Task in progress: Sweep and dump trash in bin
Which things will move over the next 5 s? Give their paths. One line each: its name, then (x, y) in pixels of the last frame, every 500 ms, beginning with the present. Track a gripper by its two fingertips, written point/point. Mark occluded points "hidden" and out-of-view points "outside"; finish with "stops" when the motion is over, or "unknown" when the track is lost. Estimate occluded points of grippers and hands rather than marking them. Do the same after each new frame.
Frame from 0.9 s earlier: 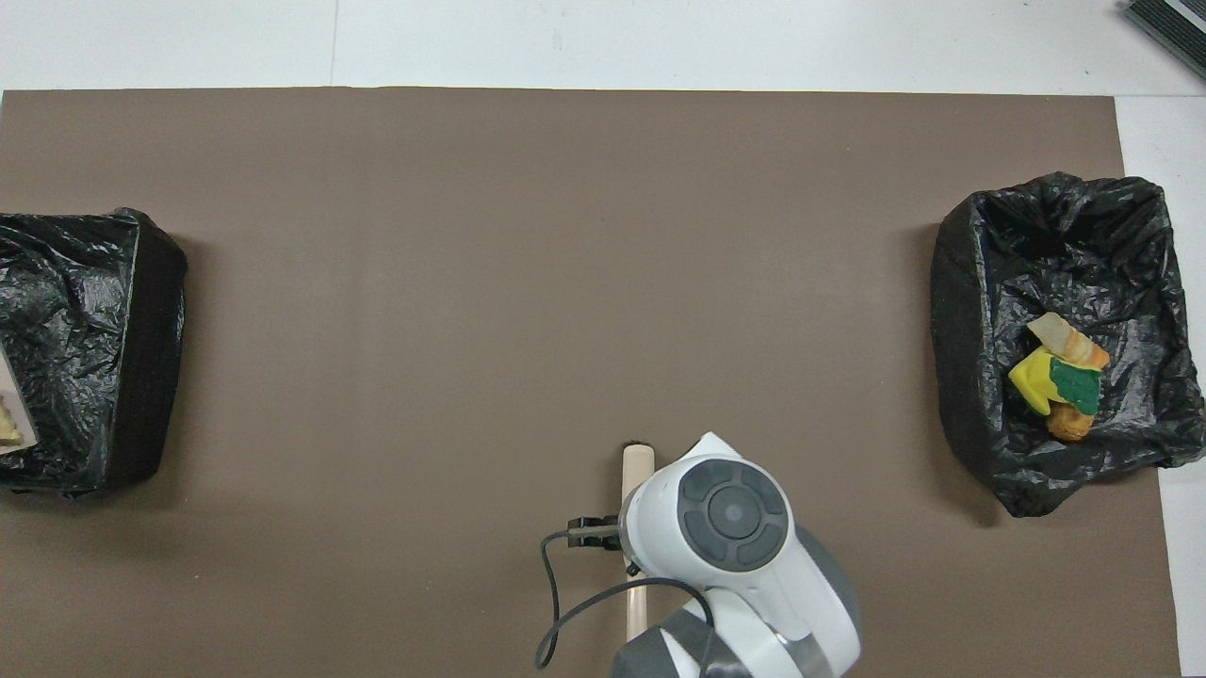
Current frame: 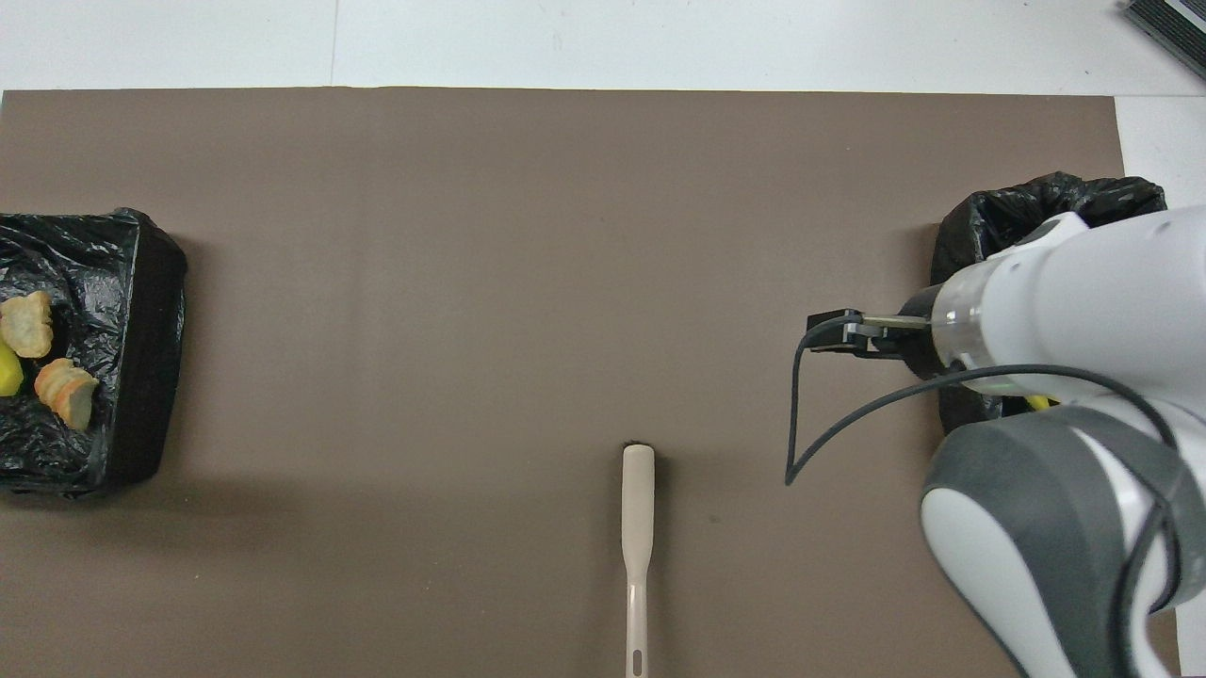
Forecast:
beige dustpan: hidden (26, 335) (202, 281) (342, 273) (543, 258) (589, 253) (608, 270) stops
robot's left gripper: outside outside (162, 361)/(137, 342) (405, 362)/(379, 354) (547, 338)/(522, 336) (606, 328)/(583, 328) (626, 336)/(597, 337) (623, 315)/(551, 310) (440, 299)/(351, 282) (236, 317)/(130, 295) (69, 342)/outside
robot's right gripper: (913, 347)/(826, 335) (1093, 328)/(993, 320) (1148, 337)/(1040, 329) (1182, 361)/(1071, 359) outside/(1096, 365) outside/(1097, 359) stops

